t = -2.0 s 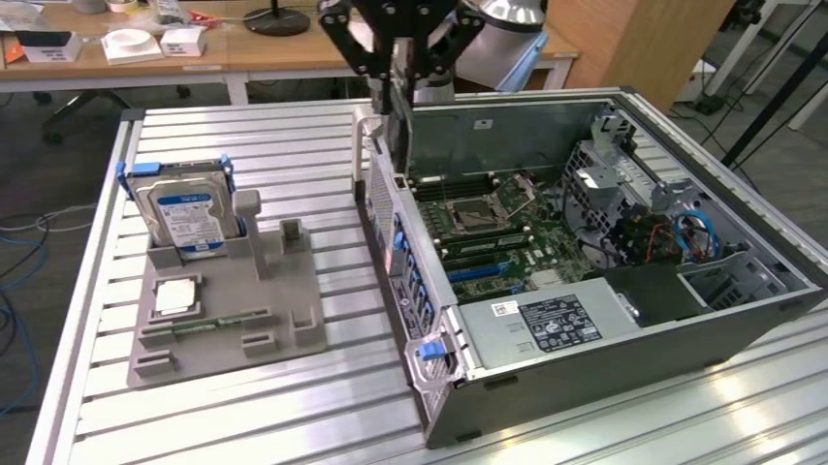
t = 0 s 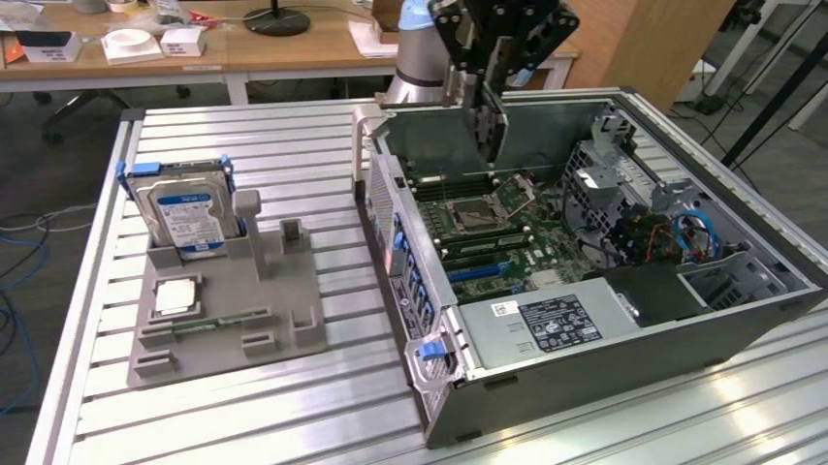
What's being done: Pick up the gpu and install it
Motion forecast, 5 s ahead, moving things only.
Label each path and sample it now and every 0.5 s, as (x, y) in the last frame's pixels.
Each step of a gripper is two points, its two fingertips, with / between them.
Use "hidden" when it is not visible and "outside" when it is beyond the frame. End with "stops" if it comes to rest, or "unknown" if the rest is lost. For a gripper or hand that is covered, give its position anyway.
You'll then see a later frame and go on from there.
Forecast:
graphics card with black cooler: (481, 110) (499, 108) (516, 105) (534, 103) (551, 101) stops
gripper: (491, 102)/(476, 102) (511, 101)/(496, 101) (529, 99)/(515, 99) (547, 98)/(533, 98) (565, 96)/(551, 96) stops

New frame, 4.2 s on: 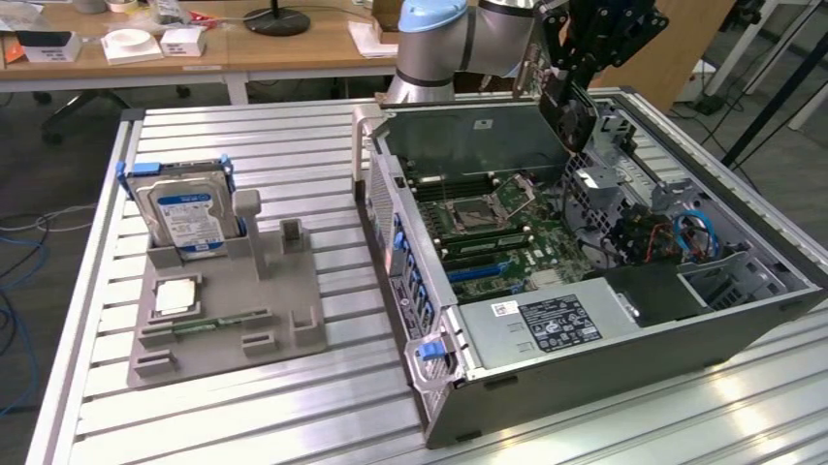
graphics card with black cooler: (558, 101) (556, 101) (555, 101) (553, 102) (551, 102) (548, 101) (545, 101) (543, 101) stops

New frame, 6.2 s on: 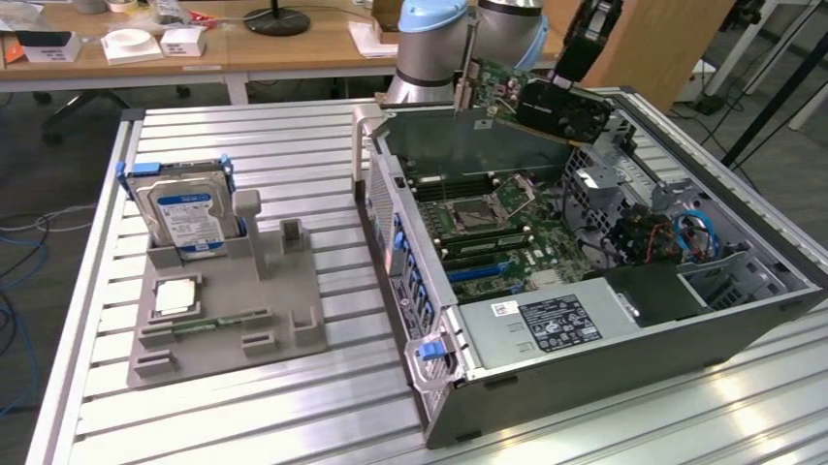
graphics card with black cooler: (532, 102) (531, 103) (530, 104) (529, 104) (529, 105) (528, 107) (528, 108) (528, 110) (527, 114) (526, 119) (523, 126)
gripper: (552, 96)/(550, 103) (551, 96)/(550, 104) (551, 97)/(550, 104) (550, 97)/(551, 105) (549, 98)/(551, 106) (549, 99)/(552, 107) (548, 99)/(553, 108) (548, 100)/(553, 109) (547, 102)/(554, 110) (545, 109)/(551, 118) (543, 117)/(549, 126)

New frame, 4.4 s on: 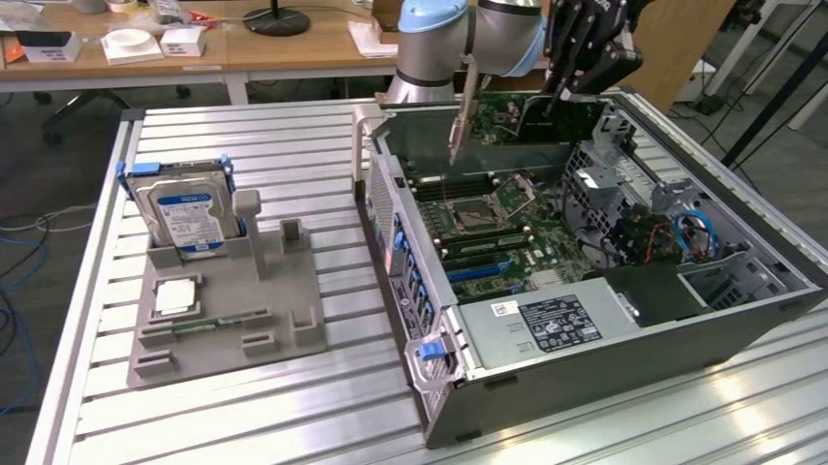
graphics card with black cooler: (527, 118) (524, 125) (521, 132) (519, 139) (519, 144) (518, 147) (516, 152) (513, 160) (512, 167) (510, 174) (508, 182)
gripper: (545, 108)/(552, 117) (543, 115)/(549, 124) (541, 123)/(547, 131) (538, 130)/(544, 139) (539, 133)/(545, 142) (538, 136)/(544, 145) (535, 143)/(541, 152) (533, 150)/(539, 159) (531, 156)/(536, 165) (528, 163)/(534, 172) (528, 171)/(533, 180)

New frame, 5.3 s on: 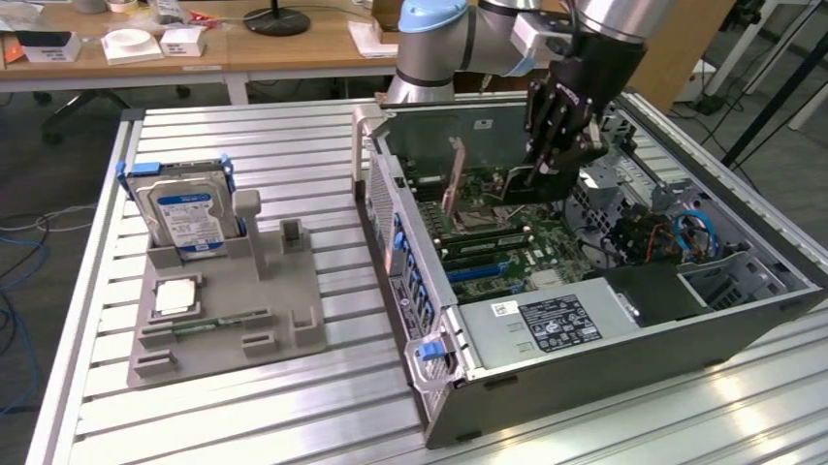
graphics card with black cooler: (507, 187) (506, 194) (505, 201) (503, 208) (502, 213) (500, 217) (498, 222) (497, 224) stops
gripper: (528, 176)/(533, 186) (528, 185)/(534, 195) (526, 191)/(532, 201) (524, 197)/(529, 206) (522, 202)/(527, 212) (520, 208)/(525, 217) (519, 210)/(525, 219) (519, 210)/(525, 219) (519, 210)/(525, 219) (518, 213)/(523, 222) (513, 219)/(518, 228)

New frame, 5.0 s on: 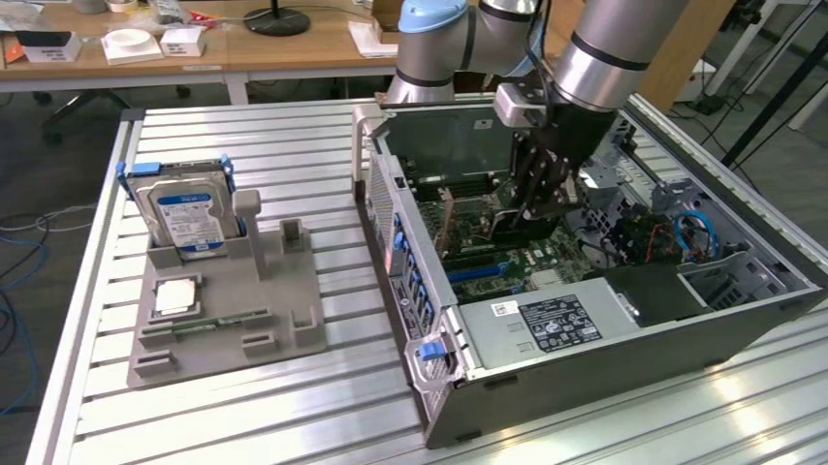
graphics card with black cooler: (494, 229) (488, 234) (483, 239) (481, 243) (479, 247) (476, 250) (474, 252) (472, 255) (470, 257) stops
gripper: (513, 219)/(518, 228) (507, 223)/(512, 233) (502, 229)/(506, 239) (502, 234)/(506, 244) (500, 238)/(505, 248) (497, 241)/(501, 251) (493, 243)/(497, 253) (491, 245)/(496, 255) stops

